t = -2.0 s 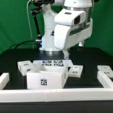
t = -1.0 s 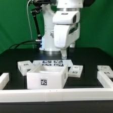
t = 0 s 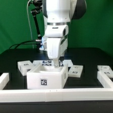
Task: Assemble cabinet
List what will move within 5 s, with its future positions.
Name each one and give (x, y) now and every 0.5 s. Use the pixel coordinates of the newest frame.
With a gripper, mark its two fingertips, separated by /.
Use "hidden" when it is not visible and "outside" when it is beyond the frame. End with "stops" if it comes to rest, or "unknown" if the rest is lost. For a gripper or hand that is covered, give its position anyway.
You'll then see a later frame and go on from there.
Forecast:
white cabinet body: (48, 76) (48, 76) (48, 76) (48, 76) (50, 76) (53, 77) (60, 78) (77, 79) (88, 80) stops
gripper: (57, 67)/(61, 61) (57, 72)/(61, 65) (58, 73)/(60, 69) (59, 71)/(59, 71) (59, 71)/(59, 71) (62, 72)/(62, 71) (65, 72)/(65, 72) (79, 73)/(78, 73) (89, 74)/(89, 74) (89, 74)/(89, 74) (90, 76)/(87, 70)

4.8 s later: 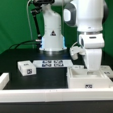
white cabinet door with handle: (106, 71) (106, 71) (106, 71) (106, 71) (106, 71) (106, 71) (106, 71) (105, 71) (99, 65) (94, 62) (90, 63)
gripper: (90, 77)/(88, 72) (89, 69)/(87, 63) (99, 61)/(97, 57) (100, 65)/(99, 60) (104, 68)/(102, 62) (105, 71)/(103, 65) (105, 70)/(104, 67) (104, 69)/(104, 69) (99, 62)/(99, 62) (91, 60)/(91, 60) (88, 61)/(88, 60)

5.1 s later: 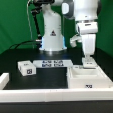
white cabinet door with handle: (89, 63) (88, 63) (90, 63) (90, 64) (90, 65) (91, 67) (92, 69) (93, 72) (93, 73) stops
gripper: (88, 61)/(88, 60) (86, 61)/(86, 61) (88, 61)/(87, 60) (88, 61)/(88, 61) (88, 63)/(88, 62) (88, 64)/(88, 64) (89, 67)/(89, 67) (90, 71)/(90, 70) (90, 72)/(90, 71) (90, 71)/(88, 68) (83, 61)/(83, 57)

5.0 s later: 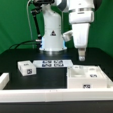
white cabinet door with handle: (76, 71) (76, 71) (76, 71) (76, 71) (76, 71) (76, 71) (76, 71) (76, 71) (75, 68) (73, 63) (74, 63)
gripper: (83, 61)/(83, 57) (77, 56)/(80, 54) (77, 56)/(81, 54) (73, 60)/(79, 58) (74, 65)/(78, 61) (75, 69)/(79, 65) (76, 70)/(79, 67) (77, 68)/(77, 68) (76, 66)/(76, 65) (74, 61)/(74, 61) (74, 61)/(74, 60)

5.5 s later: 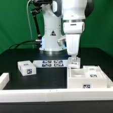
white cabinet door with handle: (93, 73) (93, 73) (94, 73) (94, 73) (94, 73) (94, 73) (95, 73) stops
white cabinet door with handle: (74, 63) (75, 63) (75, 63) (75, 64) (75, 65) (75, 65) (77, 68) (79, 71) (80, 73) stops
gripper: (74, 61)/(74, 60) (75, 61)/(75, 60) (76, 62)/(76, 61) (75, 62)/(75, 62) (74, 63)/(74, 62) (74, 63)/(74, 63) (76, 66)/(76, 66) (78, 70)/(78, 69) (79, 72)/(79, 71) (80, 73)/(79, 70) (77, 64)/(76, 61)

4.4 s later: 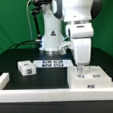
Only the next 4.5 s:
gripper: (80, 73)/(79, 70) (79, 68)/(77, 64) (73, 58)/(76, 56) (75, 59)/(81, 57) (71, 60)/(85, 57) (71, 61)/(89, 58) (73, 64)/(91, 61) (70, 68)/(89, 65) (76, 67)/(96, 65) (73, 75)/(92, 74)

